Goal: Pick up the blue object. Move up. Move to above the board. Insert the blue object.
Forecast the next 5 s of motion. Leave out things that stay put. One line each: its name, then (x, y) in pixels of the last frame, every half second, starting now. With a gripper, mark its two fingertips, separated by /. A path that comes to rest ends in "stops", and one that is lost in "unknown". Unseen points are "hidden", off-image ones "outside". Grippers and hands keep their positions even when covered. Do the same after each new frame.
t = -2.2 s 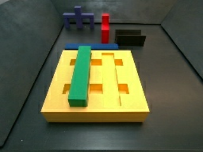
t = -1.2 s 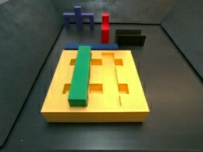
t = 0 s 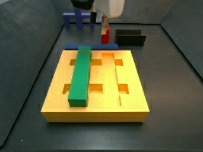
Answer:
long blue bar: (92, 49) (92, 49) (92, 49) (92, 49) (92, 48) (92, 48) (92, 48) (93, 49) (94, 43) (95, 34) hidden
robot gripper: (103, 34)/(93, 23) (94, 46)/(91, 34) (89, 51)/(89, 39) (88, 53)/(89, 43) (89, 53)/(90, 45) (90, 51)/(90, 46) (90, 51)/(90, 46) (91, 52)/(91, 47) (92, 45)/(92, 40) (92, 36)/(92, 30) outside

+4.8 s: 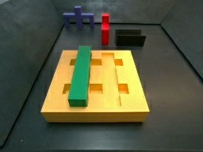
long blue bar: hidden hidden hidden hidden hidden hidden (109, 2) (120, 29) (117, 49) (113, 64) (110, 72)
robot gripper: outside outside outside outside outside outside outside (130, 24)/(107, 23) (126, 47)/(106, 47) (122, 63)/(104, 63) (118, 70)/(101, 70)

